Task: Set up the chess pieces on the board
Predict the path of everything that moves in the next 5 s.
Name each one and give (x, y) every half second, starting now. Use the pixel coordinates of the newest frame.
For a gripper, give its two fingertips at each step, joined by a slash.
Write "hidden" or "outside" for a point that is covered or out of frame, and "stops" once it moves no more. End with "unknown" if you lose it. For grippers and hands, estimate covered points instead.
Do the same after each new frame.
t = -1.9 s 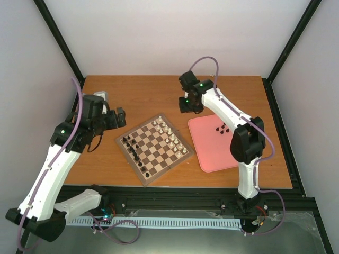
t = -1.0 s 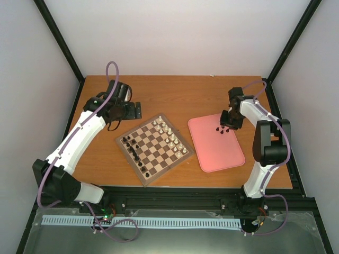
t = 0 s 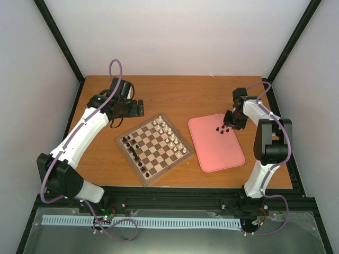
robot's left gripper: (123, 111)/(143, 110) (124, 111)/(144, 109) (124, 110)/(144, 108) (122, 111)/(142, 109) (114, 119)/(135, 117) (107, 124)/(129, 121) (102, 128)/(124, 124) (86, 129)/(109, 122) stops
robot's right gripper: (227, 126)/(232, 128) (226, 129)/(230, 131) (228, 130)/(229, 130) (220, 124)/(221, 124) (166, 131)/(167, 131) (142, 148)/(143, 147) (141, 152)/(142, 151) stops

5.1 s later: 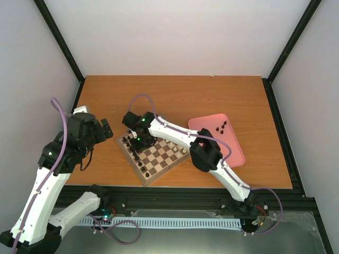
robot's left gripper: (85, 131)/(108, 123) (86, 131)/(108, 124) (86, 131)/(109, 124) (86, 131)/(109, 124) (87, 131)/(110, 124) (89, 128)/(112, 122) (92, 126)/(115, 120) (93, 125)/(116, 120) (95, 125)/(117, 119) stops
robot's right gripper: (139, 151)/(140, 151) (139, 152)/(141, 151) (139, 152)/(141, 151) (138, 151)/(140, 150) (137, 149)/(142, 146) (169, 117)/(178, 116) (208, 122)/(216, 122) (210, 128)/(218, 128) (215, 126)/(223, 127) (215, 129)/(220, 130) (217, 130)/(218, 130)

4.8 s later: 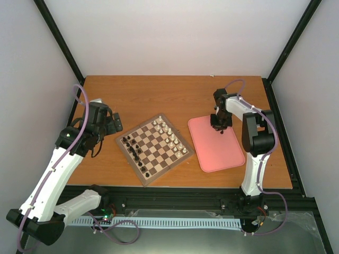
black pawn: (218, 129) hidden hidden hidden hidden hidden hidden hidden hidden hidden (142, 156)
robot's left gripper: (96, 124)/(118, 119) (96, 125)/(119, 120) (95, 128)/(117, 123) (88, 132)/(111, 127) (85, 134)/(108, 129) (84, 134)/(107, 128) (83, 133)/(106, 128) (83, 133)/(106, 128) (83, 133)/(106, 128) (83, 133)/(107, 127) (86, 132)/(109, 127)
robot's right gripper: (216, 130)/(219, 130) (213, 127)/(215, 127) (171, 128)/(173, 127) (144, 152)/(145, 152) (142, 155)/(143, 155) (142, 157)/(143, 156) (141, 156)/(142, 156) (141, 157)/(143, 156) (141, 158)/(144, 156) (140, 154)/(147, 150) (178, 123)/(186, 121)

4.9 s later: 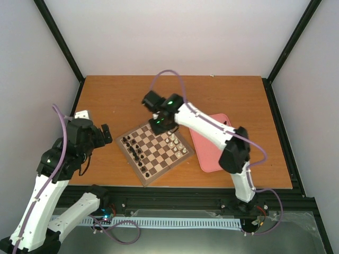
robot's left gripper: (85, 132)/(108, 127) (88, 130)/(111, 126) (91, 129)/(114, 125) (92, 128)/(116, 124) (93, 127)/(116, 123) (93, 127)/(116, 122) (93, 127)/(116, 122) (93, 127)/(116, 122) (93, 127)/(116, 122) (92, 128)/(115, 124) (90, 130)/(113, 125)
robot's right gripper: (156, 131)/(165, 128) (215, 134)/(222, 134) (220, 131)/(227, 132) (220, 134)/(224, 134) (222, 134)/(223, 134) (220, 128)/(224, 129) (219, 130)/(223, 131) (220, 131)/(221, 131) (217, 126)/(218, 126) (172, 133)/(173, 133) (147, 158)/(149, 157)

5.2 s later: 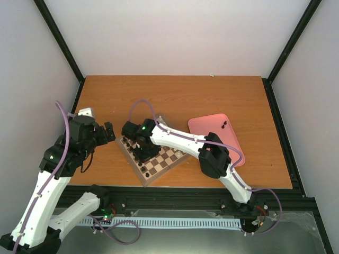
robot's left gripper: (89, 130)/(112, 125) (89, 131)/(112, 126) (89, 131)/(112, 126) (89, 131)/(112, 126) (89, 132)/(112, 127) (89, 132)/(112, 128) (89, 133)/(112, 128) (90, 132)/(113, 128) (94, 130)/(117, 126) (97, 125)/(119, 121) (99, 122)/(121, 118)
robot's right gripper: (146, 160)/(148, 159) (147, 161)/(148, 161) (145, 162)/(146, 161) (145, 161)/(146, 161) (144, 162)/(147, 161) (145, 162)/(149, 159) (146, 158)/(151, 155) (176, 129)/(183, 127) (215, 128)/(222, 129) (220, 128)/(226, 130) (222, 128)/(225, 128)

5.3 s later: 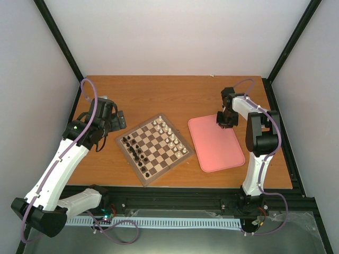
black pawn: (223, 126) (223, 126) hidden hidden hidden hidden hidden hidden hidden hidden (149, 166)
robot's left gripper: (99, 122)/(122, 117) (99, 121)/(122, 117) (99, 122)/(122, 117) (97, 125)/(119, 121) (97, 125)/(120, 122) (97, 126)/(120, 122) stops
robot's right gripper: (222, 127)/(225, 128) (223, 127)/(224, 127) (199, 129)/(200, 129) (159, 150)/(160, 149) (151, 161)/(152, 160) (149, 164)/(149, 163) (148, 166)/(149, 166) (148, 167)/(150, 166) (149, 166)/(153, 163) (145, 164)/(151, 160) (189, 118)/(202, 117)

